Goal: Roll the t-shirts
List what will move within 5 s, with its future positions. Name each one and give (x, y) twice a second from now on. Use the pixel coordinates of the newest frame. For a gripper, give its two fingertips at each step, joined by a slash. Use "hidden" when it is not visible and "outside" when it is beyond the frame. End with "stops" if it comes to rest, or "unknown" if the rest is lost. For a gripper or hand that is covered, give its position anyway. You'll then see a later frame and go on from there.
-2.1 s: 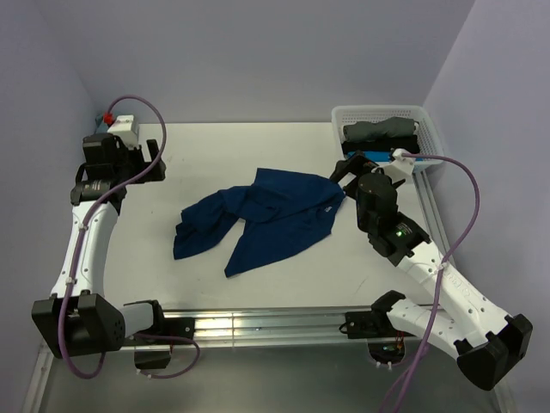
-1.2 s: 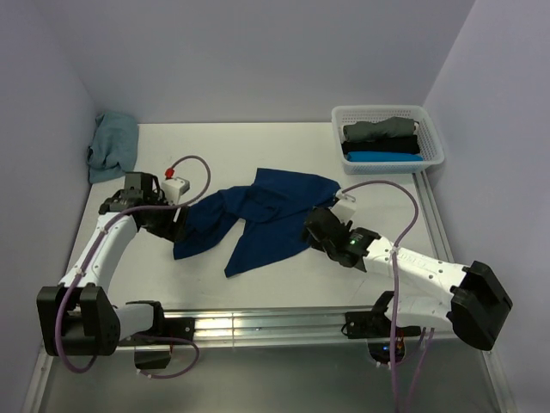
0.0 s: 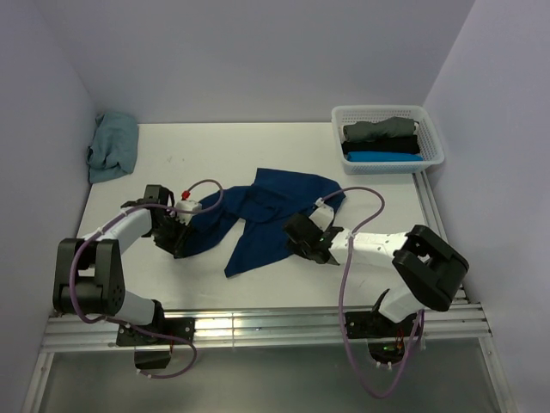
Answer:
navy blue t-shirt: (262, 217) (266, 214) (262, 211) (256, 178) (244, 146) (234, 123) (239, 148) (236, 168) (229, 184) (232, 178) (232, 178)
robot's left gripper: (178, 252)/(183, 255) (176, 228)/(176, 228) (150, 176)/(150, 176) (129, 160)/(129, 160) (130, 95)/(130, 95) (123, 66)/(123, 66) (116, 120)/(116, 120) (137, 223)/(137, 223) (137, 222)/(137, 222) (144, 214)/(144, 214) (144, 214)/(144, 214)
robot's right gripper: (290, 243)/(298, 248) (303, 236)/(303, 236) (329, 182)/(329, 182) (351, 145)/(351, 145) (322, 75)/(322, 75) (318, 54)/(318, 54) (324, 113)/(324, 113) (308, 216)/(308, 216) (309, 202)/(309, 202) (304, 183)/(315, 189) (311, 213)/(317, 216)

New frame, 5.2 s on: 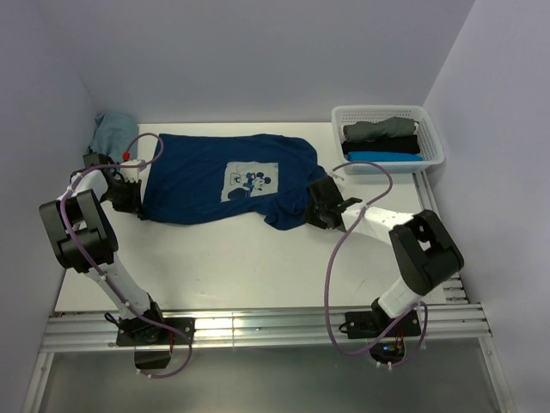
robot's left gripper: (144, 213)/(144, 213) (144, 213)/(144, 213) (140, 220)/(140, 220) (137, 230)/(137, 230) (139, 218)/(139, 218) (145, 203)/(145, 203) (156, 195)/(156, 195) (152, 194)/(152, 194) (147, 185)/(147, 185) (146, 179)/(146, 179) (151, 182)/(153, 182)
robot's right gripper: (305, 218)/(311, 221) (305, 217)/(305, 217) (312, 221)/(312, 221) (326, 230)/(326, 230) (326, 212)/(326, 212) (320, 187)/(320, 187) (320, 179)/(320, 179) (319, 170)/(319, 170) (319, 170)/(319, 170) (320, 162)/(320, 162) (315, 165)/(317, 166)

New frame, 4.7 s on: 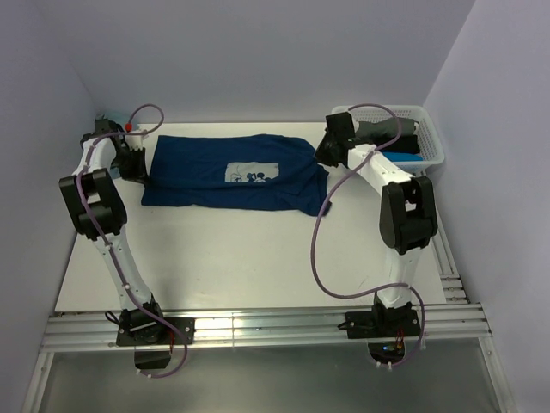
robot's left gripper: (150, 183)/(150, 183) (147, 182)/(157, 182) (138, 172)/(151, 172) (138, 179)/(150, 179) (139, 180)/(150, 180) (139, 180)/(150, 180) (141, 184)/(152, 184) (151, 185)/(161, 185) (149, 173)/(159, 173) (144, 173)/(161, 172) (128, 190)/(145, 190)
robot's right gripper: (318, 160)/(318, 160) (310, 163)/(321, 168) (295, 181)/(303, 184) (291, 190)/(299, 193) (294, 194)/(297, 195) (287, 163)/(287, 163) (280, 153)/(288, 156) (289, 162)/(297, 165) (299, 169)/(307, 172) (312, 199)/(321, 203) (312, 205)/(322, 209)

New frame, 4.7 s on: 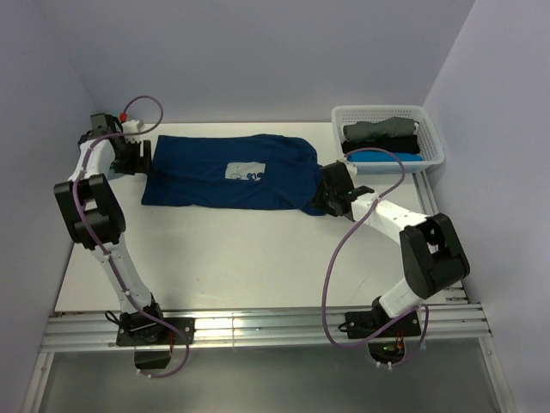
navy blue t-shirt: (236, 173) (236, 173) (236, 173) (237, 174) (238, 175) (238, 177) (238, 177) (238, 177) (238, 177) (239, 180) (239, 190)
robot's left gripper: (135, 174)/(153, 174) (133, 197)/(150, 197) (139, 200)/(150, 200) (145, 199)/(145, 199) (146, 201)/(146, 201) (141, 207)/(143, 207) (133, 203)/(148, 203) (138, 206)/(153, 206) (145, 207)/(150, 206) (149, 209)/(149, 209) (145, 226)/(145, 226)
robot's right gripper: (313, 204)/(323, 208) (312, 208)/(322, 212) (312, 208)/(321, 211) (321, 211)/(321, 211) (332, 210)/(332, 210) (332, 213)/(333, 214) (327, 211)/(342, 217) (324, 210)/(338, 218) (322, 209)/(329, 213) (326, 213)/(326, 213) (329, 223)/(329, 223)

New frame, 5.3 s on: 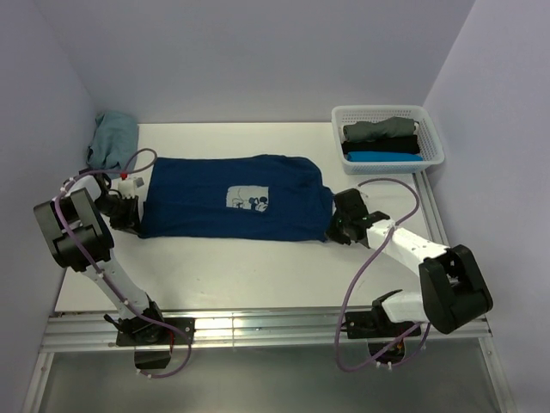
robot's left gripper: (143, 234)/(143, 234) (132, 239)/(144, 238) (116, 165)/(130, 165) (143, 165)/(157, 163) (152, 165)/(166, 164) (156, 166)/(166, 166) (163, 165)/(163, 165) (152, 160)/(162, 160) (155, 160)/(163, 160) (161, 162)/(161, 162) (152, 163)/(164, 163)
robot's right gripper: (326, 236)/(326, 236) (322, 244)/(335, 251) (317, 184)/(329, 191) (307, 155)/(320, 160) (305, 156)/(318, 161) (301, 159)/(314, 164) (305, 167)/(305, 167) (308, 157)/(308, 157) stops

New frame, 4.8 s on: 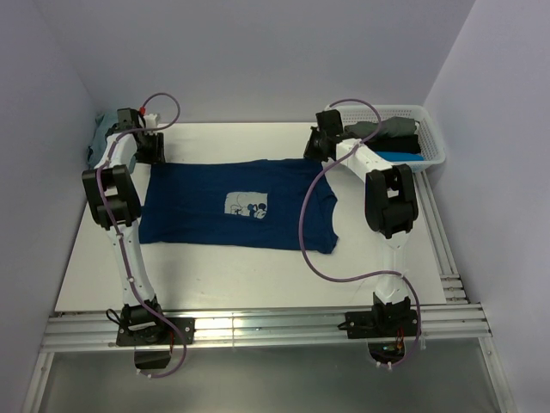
navy blue t-shirt: (238, 205) (238, 205) (238, 205) (238, 205) (238, 204) (238, 207) (238, 214) stops
robot's left gripper: (154, 163)/(165, 163) (150, 164)/(162, 164) (159, 164)/(163, 164) (159, 164)/(161, 164) (160, 165)/(160, 165) (151, 170)/(151, 170) (151, 197)/(151, 197) (145, 196)/(145, 196) (145, 205)/(147, 205) (135, 199)/(147, 199) (125, 183)/(138, 184)
robot's right gripper: (305, 158)/(305, 158) (305, 158)/(305, 158) (305, 160)/(305, 160) (305, 160)/(305, 160) (308, 161)/(308, 161) (309, 173)/(309, 173) (313, 201)/(313, 201) (314, 199)/(314, 199) (315, 208)/(316, 208) (310, 191)/(318, 194) (285, 166)/(293, 169)

